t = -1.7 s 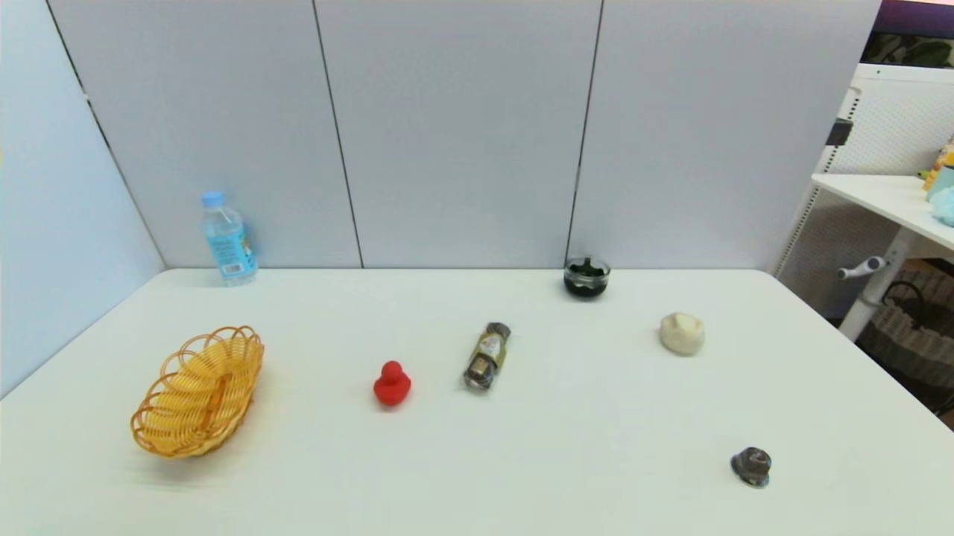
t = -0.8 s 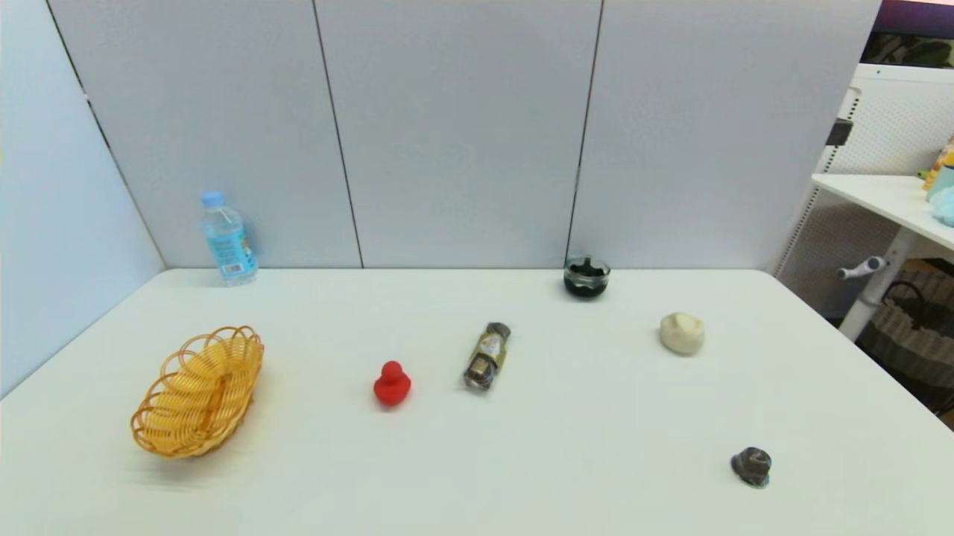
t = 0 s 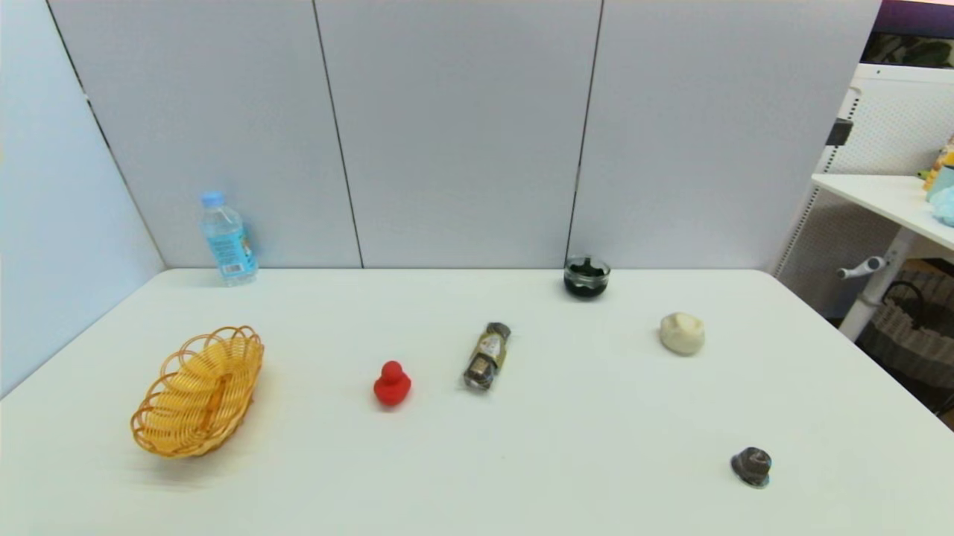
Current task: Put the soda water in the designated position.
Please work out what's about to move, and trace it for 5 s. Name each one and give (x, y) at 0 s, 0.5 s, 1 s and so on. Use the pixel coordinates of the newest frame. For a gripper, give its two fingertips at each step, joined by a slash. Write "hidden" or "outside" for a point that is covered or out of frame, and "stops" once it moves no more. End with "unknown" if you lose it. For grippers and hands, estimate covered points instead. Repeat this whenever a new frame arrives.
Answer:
robot's left gripper: outside outside outside outside/(42, 140) outside/(92, 87) (75, 119)/(167, 130) (149, 180)/(218, 187) (182, 207)/(241, 211) (201, 219)/(256, 222) (195, 215)/(251, 215) (201, 221)/(255, 218)

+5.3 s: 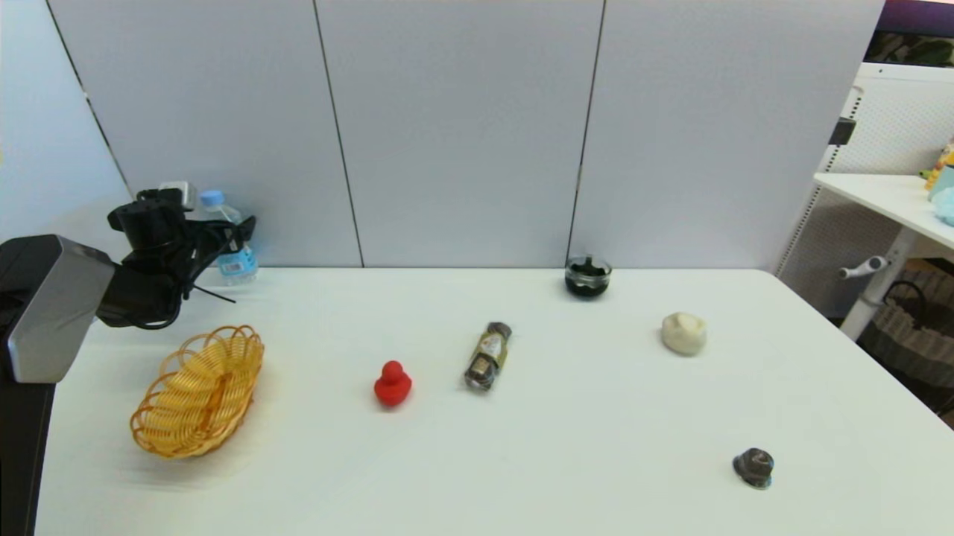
clear water bottle with blue cap: (228, 241) (232, 239) (228, 237) (189, 195) (138, 189) (94, 250) (55, 308) (58, 334) (83, 355) (96, 367) (99, 366)
robot's left gripper: (208, 222)/(262, 219) (221, 219)/(250, 217) (217, 214)/(245, 212) (186, 172)/(218, 171) (102, 119)/(149, 120) (42, 193)/(99, 195) (17, 288)/(81, 285) (19, 310)/(82, 305) (53, 328)/(108, 322) (73, 345)/(124, 339) (74, 344)/(126, 338)

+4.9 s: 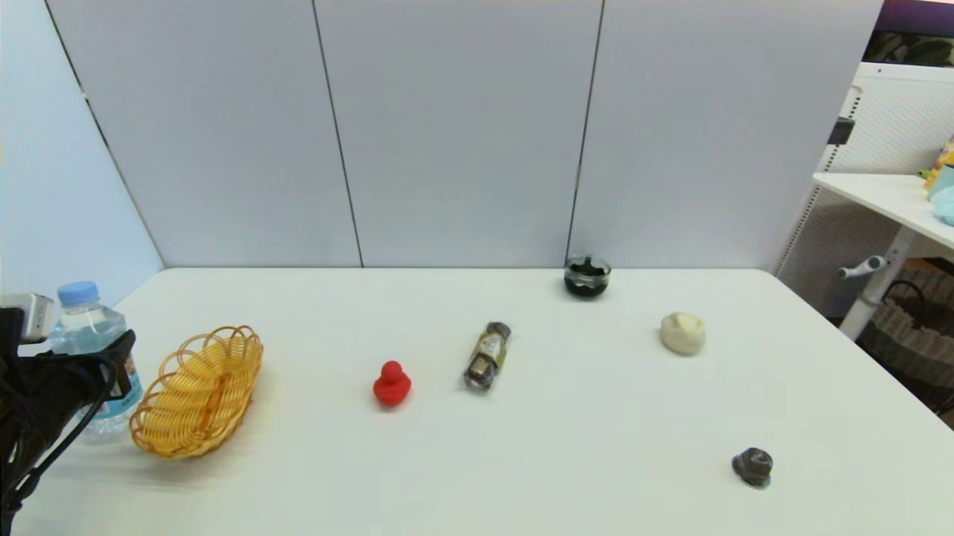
robot's left gripper: (74, 344)/(125, 338) (59, 346)/(139, 336) (12, 283)/(119, 272) outside/(72, 170) outside/(104, 259) outside/(75, 489) outside outside outside outside outside

